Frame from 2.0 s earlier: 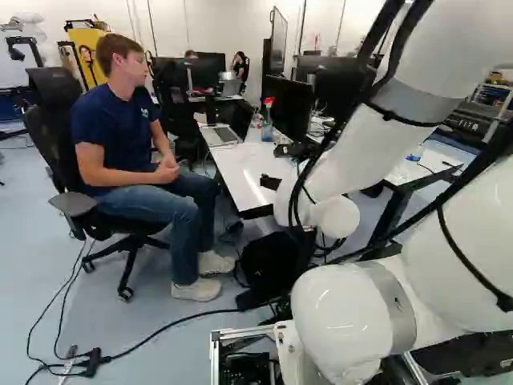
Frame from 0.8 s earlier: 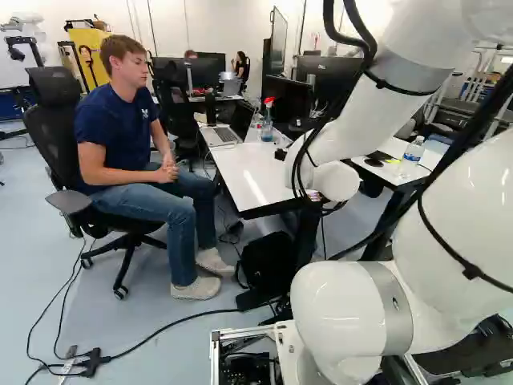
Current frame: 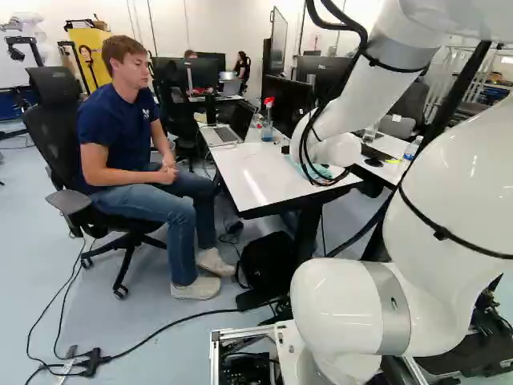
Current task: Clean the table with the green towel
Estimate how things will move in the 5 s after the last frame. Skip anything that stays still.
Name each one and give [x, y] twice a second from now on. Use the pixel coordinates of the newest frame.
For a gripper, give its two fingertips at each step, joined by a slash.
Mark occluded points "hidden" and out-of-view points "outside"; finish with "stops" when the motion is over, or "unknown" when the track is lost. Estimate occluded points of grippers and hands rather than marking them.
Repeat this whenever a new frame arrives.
robot's right gripper: [286, 150]/[318, 150] [290, 150]/[321, 148] [297, 152]/[328, 150] [300, 154]/[331, 152] [300, 154]/[330, 151] [298, 154]/[328, 151] [297, 161]/[326, 158] [297, 165]/[323, 163] [306, 166]/[313, 166] [310, 163]/[311, 163] [311, 156]/[312, 155]

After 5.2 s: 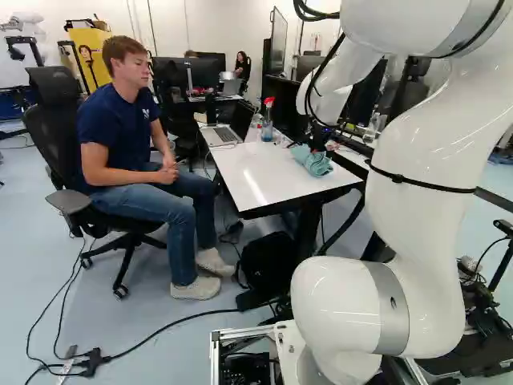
green towel: [311, 160] [303, 155] [290, 152] [281, 148] [272, 144] [267, 144] [266, 149] [264, 153] stops
robot's right gripper: [311, 153]/[312, 152] [303, 146]/[304, 145] [291, 143]/[292, 143] [280, 140]/[281, 140] [271, 136]/[272, 136] [267, 136]/[268, 136] [265, 141]/[266, 141] [264, 147]/[265, 146] [263, 149]/[264, 149] stops

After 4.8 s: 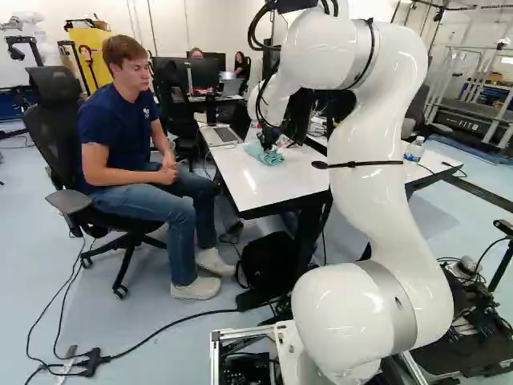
green towel: [264, 153] [263, 153] [256, 151] [248, 154] [242, 157] [241, 158] [240, 159] [241, 158] [244, 157] [248, 154] [254, 150]
robot's right gripper: [264, 151]/[265, 151] [262, 151]/[263, 151] [252, 151]/[253, 150] [243, 153]/[243, 153] [234, 156]/[234, 156] [233, 158]/[234, 157] [234, 160]/[235, 159] [237, 159]/[238, 159] [242, 157]/[243, 157] [250, 154]/[250, 154] [257, 150]/[258, 150]

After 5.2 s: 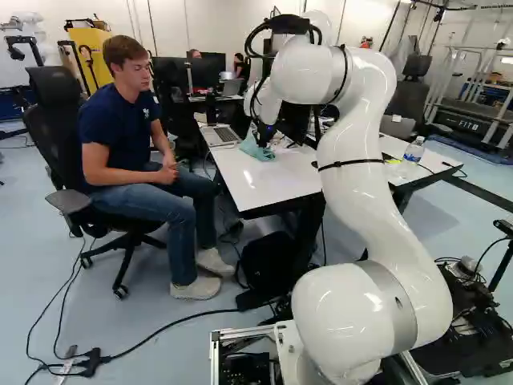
green towel: [256, 148] [255, 147] [250, 149] [246, 153] [241, 157] [237, 161] [237, 162] [237, 163] [232, 160] [231, 155] [237, 156]
robot's right gripper: [260, 149]/[260, 149] [257, 148]/[258, 148] [249, 149]/[249, 149] [244, 153]/[244, 153] [239, 157]/[240, 157] [234, 162]/[235, 162] [234, 161]/[234, 161] [233, 155]/[234, 155] [230, 151]/[231, 151] [230, 144]/[231, 144] [235, 143]/[237, 144]

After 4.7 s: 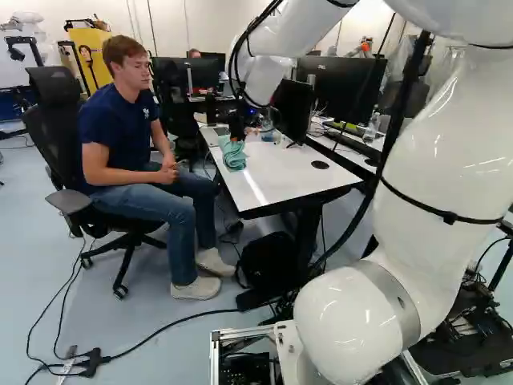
green towel: [232, 153] [240, 158] [245, 159] [251, 160] [254, 155] [258, 150] [261, 144] [263, 142] [263, 142] [262, 147] [261, 152]
robot's right gripper: [232, 142]/[233, 142] [239, 145]/[240, 146] [249, 148]/[250, 148] [251, 147]/[252, 147] [254, 142]/[255, 142] [257, 137]/[258, 137] [260, 133]/[261, 133] [263, 131]/[264, 131] [262, 132]/[263, 132] [262, 137]/[262, 137] [261, 143]/[262, 144]

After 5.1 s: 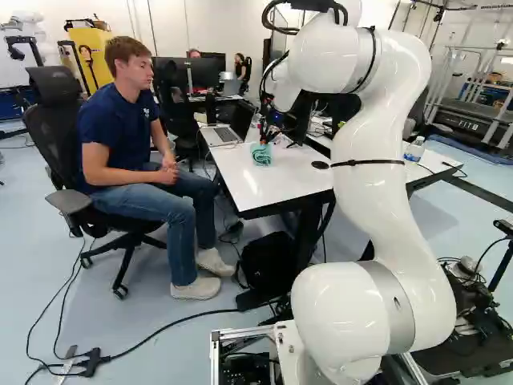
green towel: [261, 153] [260, 155] [260, 154] [259, 152] [257, 151] [255, 153] [253, 158] [251, 163] stops
robot's right gripper: [261, 145]/[261, 145] [260, 152]/[261, 152] [260, 152]/[261, 152] [259, 148]/[259, 148] [254, 148]/[255, 148] [251, 152]/[252, 152] [250, 156]/[250, 157] [247, 161]/[248, 161] [245, 166]/[245, 166] [244, 163]/[245, 163] [249, 155]/[250, 155]

